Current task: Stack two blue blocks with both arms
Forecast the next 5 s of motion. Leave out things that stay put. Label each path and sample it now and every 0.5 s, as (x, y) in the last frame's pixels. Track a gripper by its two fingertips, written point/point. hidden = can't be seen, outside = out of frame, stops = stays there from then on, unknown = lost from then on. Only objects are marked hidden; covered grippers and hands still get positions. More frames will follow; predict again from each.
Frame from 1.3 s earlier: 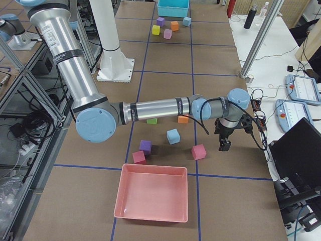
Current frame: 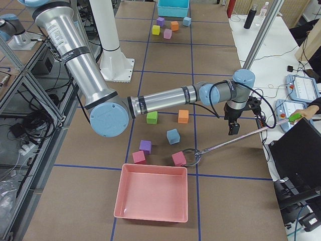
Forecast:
long metal reacher tool: (240, 138) (250, 122) (261, 106) (268, 94) hidden hidden hidden hidden hidden hidden hidden
robot's right gripper: (226, 120)/(230, 134) (223, 114)/(227, 128) (206, 107)/(209, 121) (201, 106)/(203, 120) (190, 108)/(193, 122) (180, 118)/(182, 131) (176, 123)/(179, 136) (176, 125)/(179, 137) (173, 127)/(177, 139) (171, 130)/(175, 142) (171, 132)/(174, 141)

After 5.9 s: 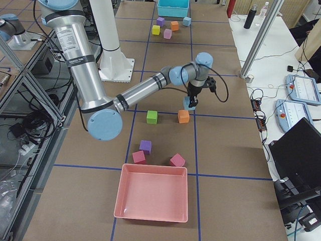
light blue block: (189, 103) (183, 78) (174, 70) (171, 70) (169, 71) (174, 70) (176, 70) (177, 70) (177, 70) (177, 70) hidden
robot's left gripper: outside/(195, 0) outside/(195, 3) (196, 4)/(195, 8) (194, 8)/(193, 13) (191, 11)/(190, 15) (190, 11)/(189, 16) (189, 14)/(188, 19) (188, 15)/(186, 20) (188, 17)/(186, 22) (187, 19)/(186, 22) (193, 21)/(192, 23)
robot's right gripper: (187, 102)/(189, 109) (182, 74)/(183, 80) (173, 67)/(173, 72) (168, 68)/(168, 73) (169, 68)/(169, 73) (174, 68)/(174, 73) (180, 62)/(180, 70) (184, 58)/(184, 67) (186, 61)/(186, 70) (188, 65)/(188, 74) (191, 74)/(193, 83)

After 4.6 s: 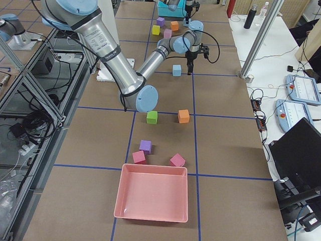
light blue block: (187, 22) (192, 23) (197, 26) (188, 39) (180, 51) (176, 60) (176, 63) stops
robot's left gripper: (188, 20)/(186, 22) (194, 20)/(193, 23) (197, 23)/(198, 26) (191, 38)/(192, 40) (180, 50)/(181, 53) (174, 58)/(175, 62) (174, 61)/(176, 65) (176, 61)/(177, 65) (177, 61)/(178, 64) (178, 60)/(179, 64) (178, 57)/(180, 63)
robot's right gripper: (188, 65)/(188, 74) (192, 77)/(194, 86) (199, 95)/(203, 106) (205, 112)/(211, 125) (208, 115)/(213, 128) stops

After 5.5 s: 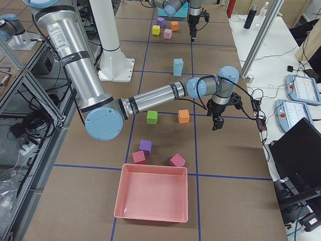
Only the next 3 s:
robot's left gripper: (191, 33)/(192, 39) (197, 11)/(197, 16) outside outside outside stops
robot's right gripper: (208, 116)/(214, 129) (209, 115)/(215, 128) (212, 117)/(216, 130) (216, 127)/(219, 143) (215, 139)/(217, 155) (213, 143)/(215, 160) (213, 143)/(215, 160)

